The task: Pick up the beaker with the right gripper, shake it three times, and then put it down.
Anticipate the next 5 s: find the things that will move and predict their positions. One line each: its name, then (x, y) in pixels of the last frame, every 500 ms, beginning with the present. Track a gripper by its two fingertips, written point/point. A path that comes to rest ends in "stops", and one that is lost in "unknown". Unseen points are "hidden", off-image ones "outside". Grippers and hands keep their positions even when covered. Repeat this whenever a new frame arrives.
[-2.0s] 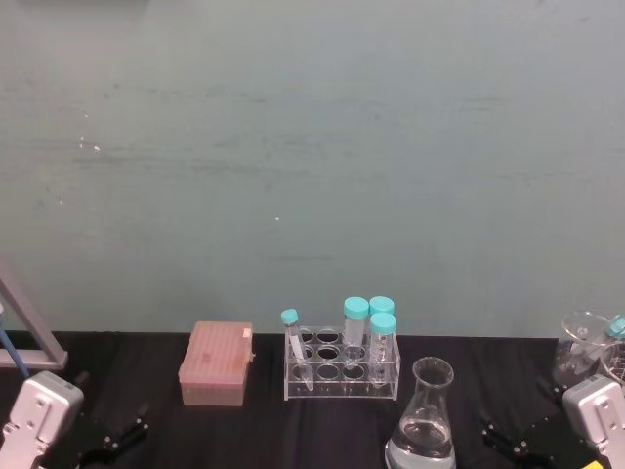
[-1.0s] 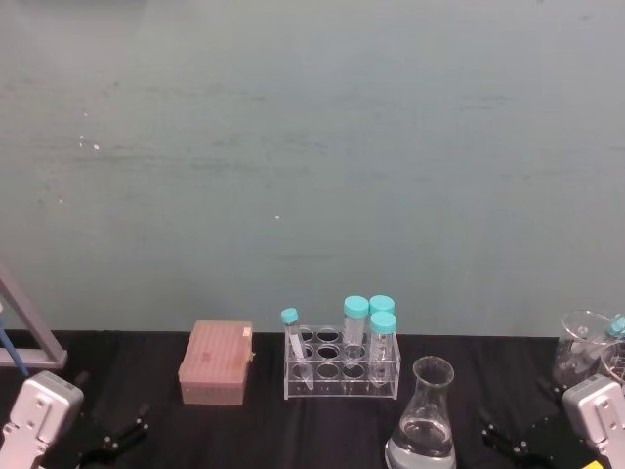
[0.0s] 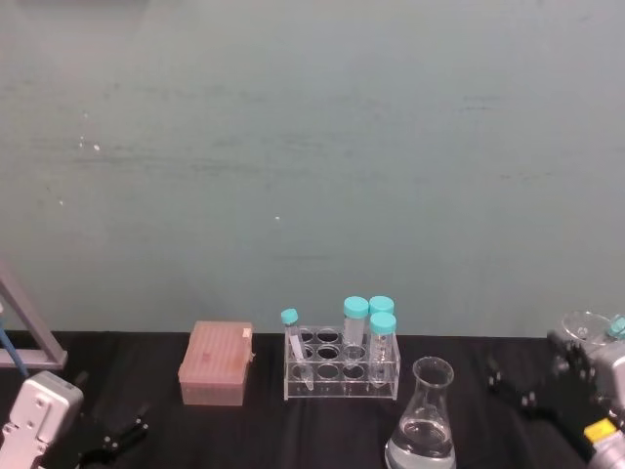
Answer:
robot's right gripper: (495, 349)/(555, 325) (451, 303)/(507, 277) (436, 363)/(488, 335) (433, 387)/(485, 361) (416, 388)/(467, 367) (400, 382)/(450, 362) (394, 375)/(444, 356) (396, 381)/(446, 363) (396, 380)/(446, 362) (397, 380)/(443, 363) (409, 375)/(433, 366)

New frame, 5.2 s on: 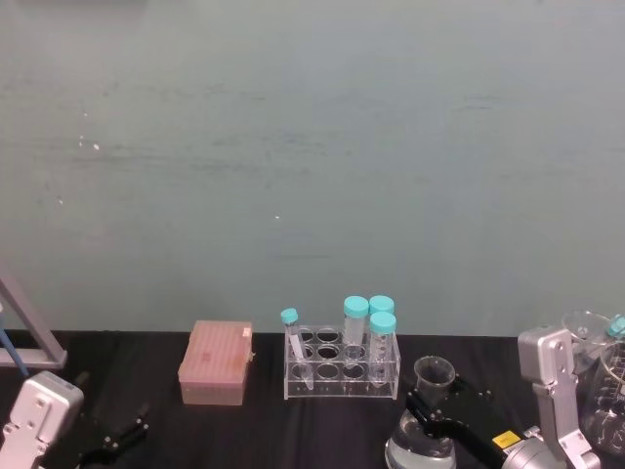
glass conical flask with clear liquid: (424, 423) (425, 424) (415, 394) (402, 382) (413, 380) (463, 360) (484, 350) (459, 380) (447, 402) stops
robot's right gripper: (409, 375)/(432, 366) (411, 375)/(434, 366) (410, 322)/(433, 313) (412, 309)/(427, 317) (422, 317)/(435, 329) (439, 320)/(460, 298) (454, 321)/(470, 295) (425, 338)/(449, 321) (429, 348)/(453, 336) stops

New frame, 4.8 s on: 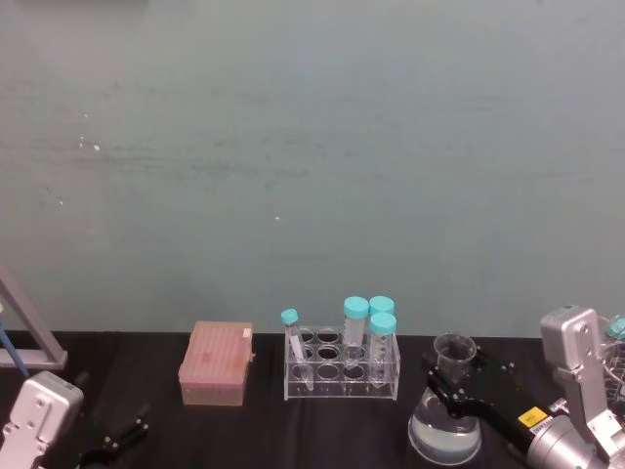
glass conical flask with clear liquid: (446, 406) (446, 405) (418, 405) (410, 397) (464, 393) (479, 377) (466, 381) (452, 393) (451, 397) (447, 397) (434, 396)
robot's right gripper: (430, 350)/(454, 339) (430, 350)/(453, 338) (423, 337)/(442, 335) (432, 327)/(445, 336) (441, 347)/(462, 326) (456, 344)/(471, 318) (441, 327)/(464, 314) (436, 338)/(459, 327) (435, 341)/(459, 329) (436, 340)/(459, 329) (446, 327)/(460, 334)

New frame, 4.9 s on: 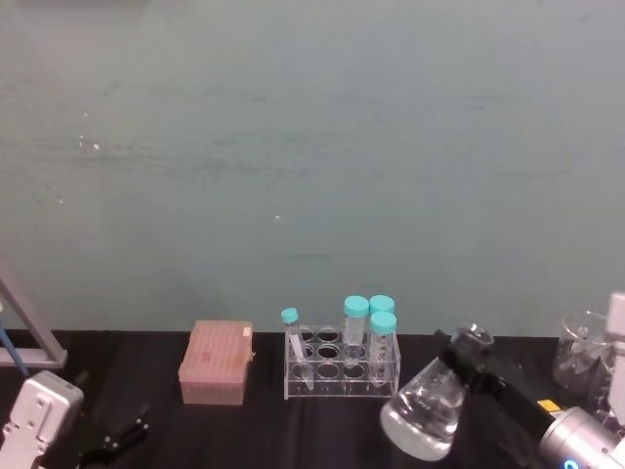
glass conical flask with clear liquid: (433, 397) (438, 394) (467, 381) (485, 378) (469, 396) (464, 404) stops
robot's right gripper: (442, 330)/(460, 332) (452, 326)/(462, 339) (453, 334)/(476, 316) (458, 340)/(478, 317) (444, 342)/(468, 331) (449, 348)/(473, 337) stops

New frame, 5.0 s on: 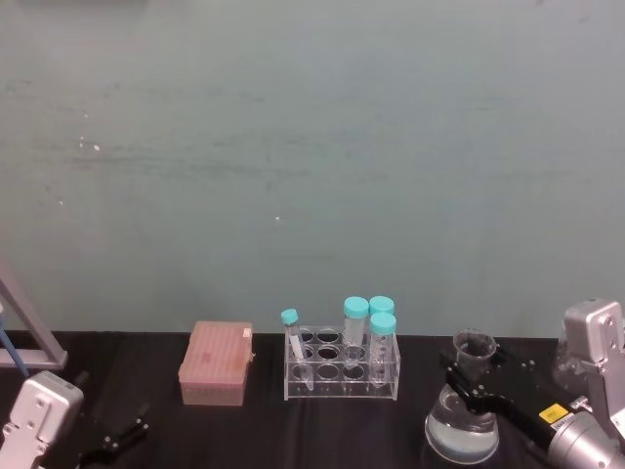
glass conical flask with clear liquid: (465, 404) (465, 404) (465, 404) (465, 404) (465, 404) (465, 404) (464, 406) (457, 406) (451, 408) (457, 407) (456, 412)
robot's right gripper: (449, 348)/(472, 337) (449, 348)/(472, 337) (449, 348)/(472, 337) (449, 348)/(472, 337) (449, 348)/(472, 337) (449, 348)/(472, 337) (448, 350)/(471, 339) (445, 347)/(469, 336) (431, 354)/(454, 344) (446, 349)/(469, 339) (440, 357)/(464, 346)

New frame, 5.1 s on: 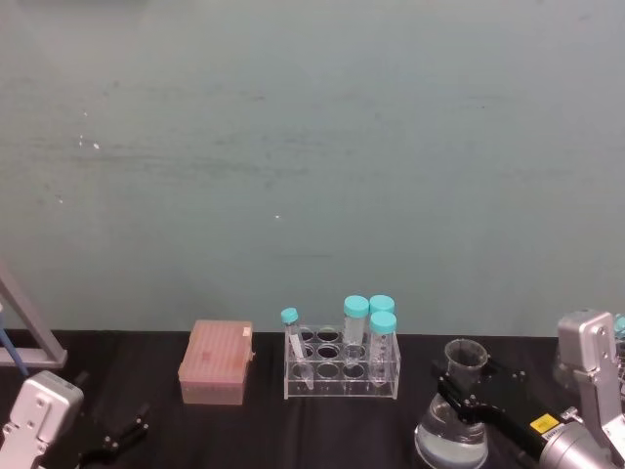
glass conical flask with clear liquid: (455, 413) (452, 411) (450, 415) (447, 417) (443, 420) (440, 421) (438, 422) (438, 420) stops
robot's right gripper: (440, 357)/(463, 347) (438, 355)/(461, 345) (435, 359)/(458, 348) (435, 366)/(458, 356) (430, 368)/(453, 358) (427, 369)/(450, 358) (425, 371)/(448, 361) stops

